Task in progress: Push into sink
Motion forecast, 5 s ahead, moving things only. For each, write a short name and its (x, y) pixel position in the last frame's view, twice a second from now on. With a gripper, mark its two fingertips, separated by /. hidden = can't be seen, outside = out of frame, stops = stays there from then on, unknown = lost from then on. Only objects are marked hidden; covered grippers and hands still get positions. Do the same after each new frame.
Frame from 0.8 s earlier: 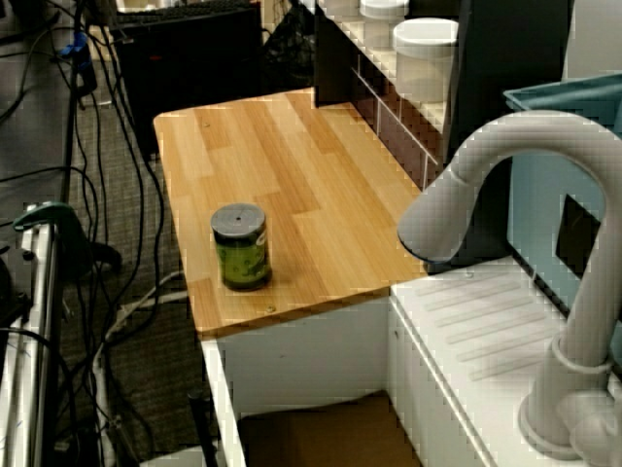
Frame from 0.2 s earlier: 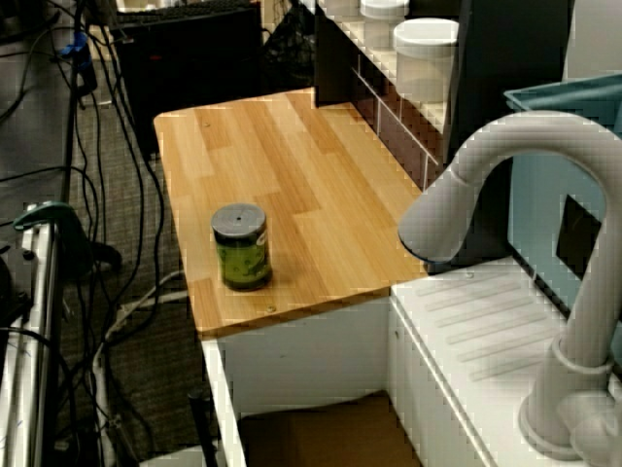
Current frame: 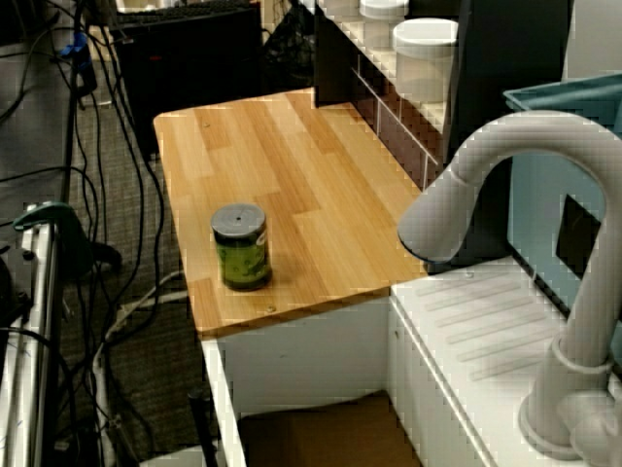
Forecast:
black robot gripper: outside outside (121, 64)/(133, 68) (123, 97)/(136, 101) (125, 129)/(139, 134) (127, 166)/(142, 171) (119, 158)/(136, 162) (114, 148)/(132, 152) (134, 184)/(151, 188) (154, 209)/(170, 214) (181, 245)/(197, 251)

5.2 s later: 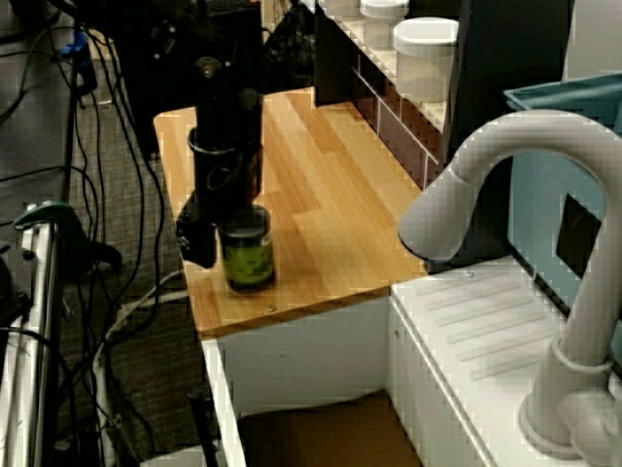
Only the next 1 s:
green jar with gray lid: (246, 249) (303, 290) (381, 434)
black robot gripper: (192, 261)/(209, 267) (235, 293)/(251, 301) (226, 313)/(243, 322)

